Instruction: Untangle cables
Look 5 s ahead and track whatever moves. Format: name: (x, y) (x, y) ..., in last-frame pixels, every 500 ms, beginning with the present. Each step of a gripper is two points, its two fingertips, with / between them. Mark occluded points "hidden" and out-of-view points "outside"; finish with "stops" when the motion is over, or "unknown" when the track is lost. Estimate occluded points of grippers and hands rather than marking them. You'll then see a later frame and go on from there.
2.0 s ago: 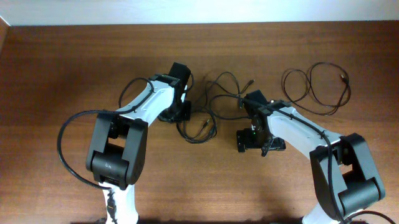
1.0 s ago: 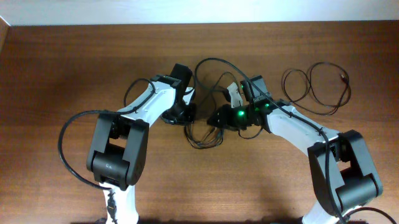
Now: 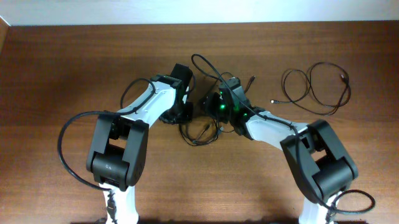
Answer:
thin black cable with small plugs: (209, 113) (209, 113) (210, 113) (210, 113) (209, 113) (212, 114) (213, 122) (209, 124) stops
black cable with blue USB plug: (207, 123) (207, 123) (207, 123) (207, 124) (210, 119) (220, 116) (224, 129) (216, 145) stops
robot's left gripper: (179, 122)/(182, 122) (178, 122)/(182, 122) (177, 122)/(182, 122) (177, 122)/(182, 122) (175, 122)/(182, 122) (173, 121)/(184, 122) (164, 121)/(190, 122) (163, 121)/(190, 122) (176, 102)/(196, 105) (205, 107)/(220, 113) (220, 114)/(226, 117)
robot's right gripper: (199, 101)/(206, 105) (201, 97)/(202, 98) (199, 95)/(207, 100) (200, 107)/(200, 107) (201, 98)/(201, 98) (240, 105)/(240, 105) (249, 129)/(249, 129) (238, 157)/(238, 157) (226, 154)/(228, 154) (232, 148)/(238, 150) (234, 147)/(243, 152)

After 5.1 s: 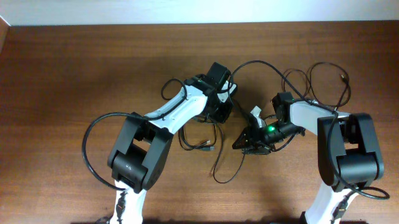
thin black cable with small plugs: (209, 124) (198, 126) (175, 120) (169, 122) stops
black cable with blue USB plug: (216, 147) (215, 149) (212, 148) (212, 148) (210, 149) (207, 146) (204, 143) (204, 143) (203, 143) stops
robot's left gripper: (219, 113)/(228, 117) (211, 106)/(211, 106) (174, 82)/(174, 82) (158, 112)/(172, 113) (139, 108)/(160, 105) (136, 114)/(154, 108) (136, 115)/(158, 107) stops
robot's right gripper: (234, 148)/(243, 152) (233, 146)/(242, 150) (233, 146)/(242, 150) (232, 145)/(241, 149) (225, 149)/(231, 151) (219, 148)/(228, 149) (207, 128)/(232, 124) (206, 115)/(206, 115) (214, 116)/(215, 115) (192, 134)/(200, 132) (195, 120)/(196, 120)

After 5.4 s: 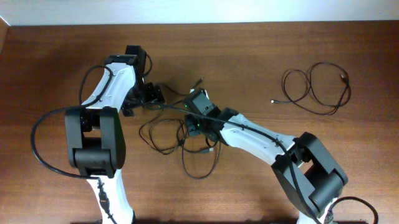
black cable with blue USB plug: (199, 146) (199, 139) (198, 141) (198, 141) (194, 149) (189, 155) (188, 155) (188, 155) (188, 155) (184, 150) (182, 148)
robot's right gripper: (193, 120)/(196, 119) (212, 106)/(222, 105) (215, 126)/(227, 126) (225, 129)/(225, 129) (214, 156)/(215, 156) (196, 171)/(202, 176) (190, 162)/(212, 181) (193, 157)/(216, 176) (197, 165)/(204, 170) (195, 163)/(196, 164) (193, 157)/(200, 158)

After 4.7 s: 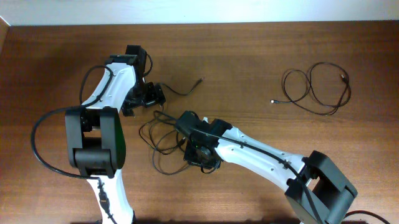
black cable with blue USB plug: (182, 148) (182, 148) (182, 148) (182, 148) (182, 148) (182, 148) (183, 148) (184, 148) (185, 149) (194, 151) (196, 152)
robot's right gripper: (193, 161)/(199, 163) (178, 166)/(191, 164) (173, 162)/(197, 146) (200, 163)/(204, 137) (202, 162)/(203, 142) (202, 157)/(202, 148) (196, 167)/(192, 146) (196, 167)/(193, 150) (205, 166)/(203, 155) (208, 163)/(208, 162) (197, 151)/(197, 150)

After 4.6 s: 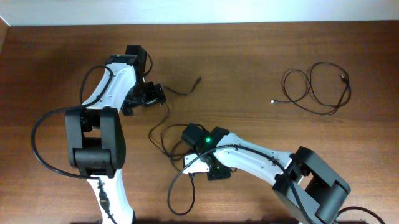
black cable with blue USB plug: (196, 151) (196, 152) (216, 138) (226, 140) (235, 145) (239, 152) (238, 161) stops
robot's right gripper: (216, 169)/(216, 169) (197, 151)/(197, 150) (213, 124)/(213, 124) (374, 124)/(375, 124) (387, 134)/(388, 134) (235, 150)/(235, 150) (207, 173)/(208, 168) (205, 184)/(216, 162) (206, 167)/(229, 149) (210, 173)/(227, 163) (209, 163)/(212, 162)

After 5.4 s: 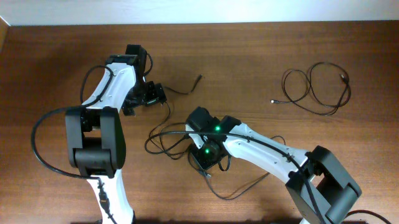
black cable with blue USB plug: (236, 164) (236, 164) (236, 164) (236, 160) (236, 155) (236, 149) (281, 141) (327, 130) (321, 113) (307, 112) (309, 112)
robot's left gripper: (136, 114)/(162, 104) (136, 114)/(162, 104) (136, 114)/(162, 104) (136, 114)/(162, 104) (136, 114)/(162, 104) (136, 114)/(162, 104) (136, 114)/(162, 104) (136, 114)/(162, 104) (137, 114)/(162, 103) (147, 109)/(153, 107) (147, 110)/(147, 110)
robot's right gripper: (200, 163)/(201, 163) (190, 171)/(196, 166) (189, 176)/(200, 166) (197, 176)/(203, 170) (199, 172)/(200, 172) (214, 148)/(214, 148) (299, 110)/(299, 110) (355, 102)/(356, 102) (321, 86)/(348, 95) (292, 90)/(303, 94) (245, 103)/(246, 103)

